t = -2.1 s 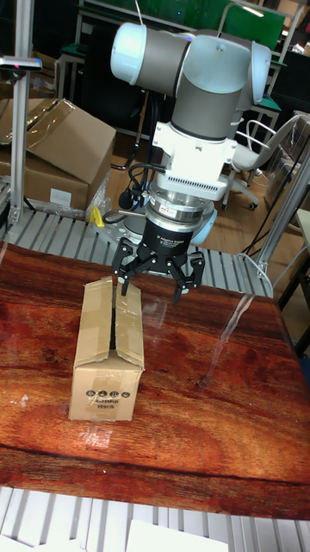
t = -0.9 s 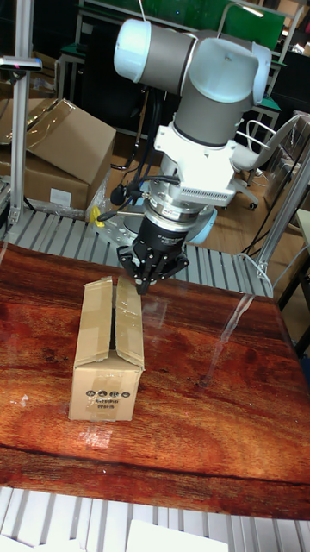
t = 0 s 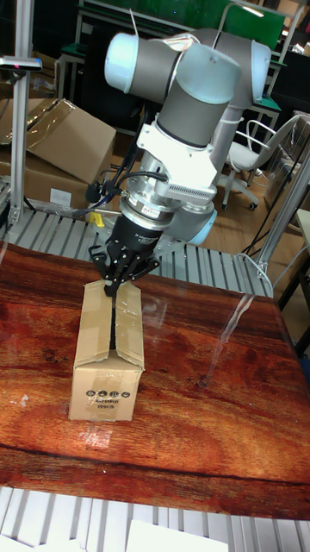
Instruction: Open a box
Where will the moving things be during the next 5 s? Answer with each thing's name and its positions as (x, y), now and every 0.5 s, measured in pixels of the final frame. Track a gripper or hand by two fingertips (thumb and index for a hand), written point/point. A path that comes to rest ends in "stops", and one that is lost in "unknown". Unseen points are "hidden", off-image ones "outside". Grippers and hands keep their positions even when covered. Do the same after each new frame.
small brown cardboard box: (108, 353) (108, 353) (110, 353) (112, 354) (114, 354) (114, 353) (115, 353) (117, 352) (118, 352) (114, 353) (112, 355)
black two-finger gripper: (108, 295)/(112, 296) (114, 304)/(118, 305) (116, 307)/(120, 308) (118, 311)/(122, 312) (122, 311)/(127, 312) (137, 302)/(141, 303) (149, 302)/(153, 302) (160, 302)/(165, 302) (170, 304)/(174, 304) (170, 311)/(175, 311) (170, 318)/(175, 318)

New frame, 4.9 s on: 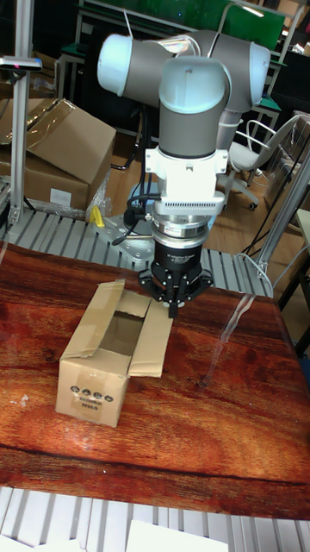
small brown cardboard box: (111, 355) (116, 356) (119, 357) (121, 357) (116, 357) (110, 357) (106, 356) (105, 356) (107, 356) (110, 356) (114, 357)
black two-finger gripper: (171, 317)/(175, 317) (168, 322)/(172, 322) (165, 326)/(170, 326) (165, 330)/(170, 330) (158, 324)/(163, 324) (151, 318)/(156, 318) (145, 312)/(149, 313) (142, 311)/(146, 311) (151, 312)/(156, 313) (161, 314)/(165, 314) (164, 325)/(169, 326)

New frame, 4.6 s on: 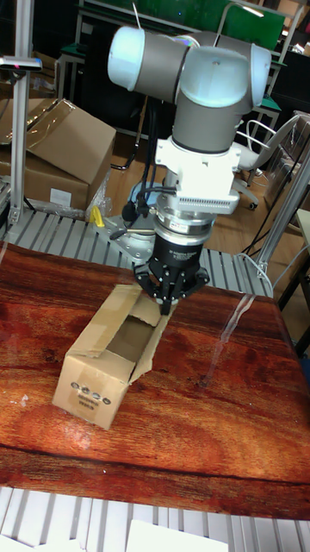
small brown cardboard box: (110, 357) (114, 357) (117, 358) (119, 359) (120, 360) (120, 360) (117, 359) (113, 358) (110, 357) (108, 357) (107, 356)
black two-finger gripper: (163, 314)/(167, 315) (165, 328)/(169, 328) (163, 338)/(168, 339) (162, 346)/(167, 347) (162, 351)/(166, 351) (162, 355)/(166, 356) (156, 346)/(161, 347) (151, 338)/(155, 338) (146, 329)/(150, 330) (138, 326)/(143, 327) (131, 323)/(135, 324)
human hand on the left: outside outside outside (307, 423)/(297, 427) (306, 425)/(297, 429) (305, 427)/(296, 431) (304, 428)/(296, 432) (304, 429)/(296, 432) stops
human hand on the right: outside outside outside outside outside (189, 341)/(190, 321) (199, 337)/(198, 326) (209, 334)/(206, 331) (218, 331)/(214, 337) (196, 329)/(186, 322) (174, 328)/(159, 308)

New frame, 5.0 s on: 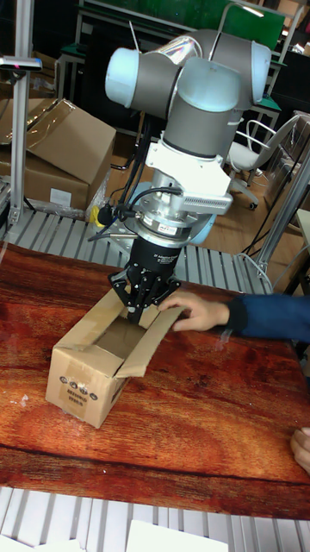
small brown cardboard box: (107, 356) (108, 357) (108, 356) (108, 355) (106, 352) (105, 351) (104, 351) (102, 350) (100, 350) (99, 350) (98, 351)
black two-finger gripper: (131, 323)/(135, 324) (128, 323)/(133, 324) (125, 317)/(129, 318) (121, 302)/(124, 302) (112, 291)/(116, 290) (105, 292)/(108, 291) (96, 301)/(99, 300) (94, 303)/(98, 301) (95, 301)/(98, 299) (90, 301)/(93, 300) (86, 302)/(89, 301)
human hand on the left: (302, 430)/(295, 433) (302, 429)/(295, 432) (302, 429)/(295, 432) (302, 429)/(295, 432) (302, 429)/(295, 432) (302, 429)/(295, 432) (302, 429)/(295, 432) (297, 425)/(289, 429) (271, 408)/(263, 415) (219, 376)/(213, 387) (166, 345)/(163, 359)

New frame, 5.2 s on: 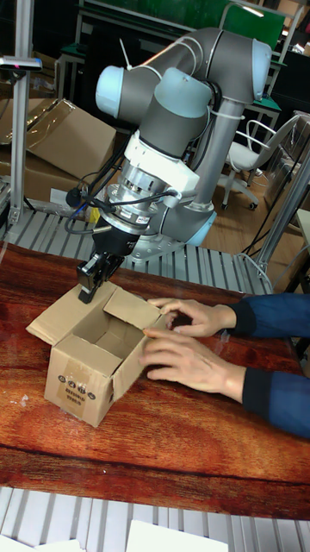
small brown cardboard box: (98, 352) (97, 351) (97, 350) (96, 349) (96, 349) (96, 347) (97, 346) (99, 342) (100, 337) (101, 332) (102, 334)
black two-finger gripper: (84, 303)/(87, 301) (84, 303)/(88, 301) (85, 303)/(88, 301) (86, 301)/(89, 300) (87, 299)/(91, 298) (93, 303)/(97, 302) (102, 310)/(106, 309) (114, 314)/(118, 313) (127, 316)/(131, 315) (138, 316)/(142, 315) (145, 307)/(149, 306)
human hand on the left: (145, 332)/(143, 348) (144, 333)/(139, 346) (144, 334)/(134, 342) (143, 333)/(134, 343) (143, 332)/(134, 345) (147, 334)/(136, 344) (155, 338)/(139, 342) (158, 340)/(142, 341) (158, 341)/(145, 342) (159, 341)/(147, 342) (161, 340)/(149, 340)
human hand on the right: (174, 330)/(161, 311) (201, 349)/(191, 337) (235, 372)/(227, 369) (240, 377)/(233, 375) (238, 376)/(232, 375) (237, 376)/(231, 375) (237, 376)/(231, 375) (236, 375)/(231, 375) (236, 375)/(231, 375) (236, 375)/(229, 374) (232, 372)/(222, 367)

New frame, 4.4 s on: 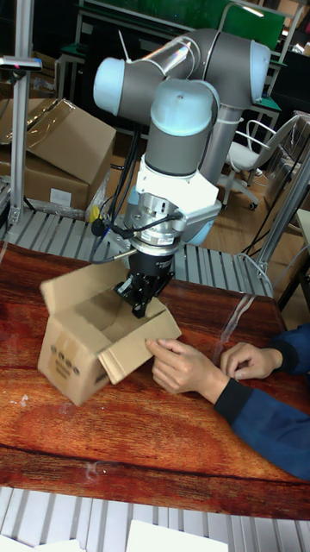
black two-finger gripper: (137, 317)/(141, 316) (143, 309)/(147, 308) (150, 301)/(154, 300) (156, 293)/(160, 292) (151, 294)/(155, 293) (148, 294)/(152, 293) (147, 288)/(151, 287) (147, 282)/(151, 281) (138, 285)/(142, 284) (127, 290)/(131, 289) (115, 298)/(119, 298)
human hand on the left: (158, 341)/(147, 342) (160, 341)/(148, 341) (162, 340)/(150, 339) (164, 339)/(152, 337) stops
human hand on the right: (236, 375)/(231, 375) (233, 373)/(224, 369) (230, 370)/(217, 362) (226, 367)/(210, 355) (226, 368)/(214, 359) (227, 369)/(217, 363) stops

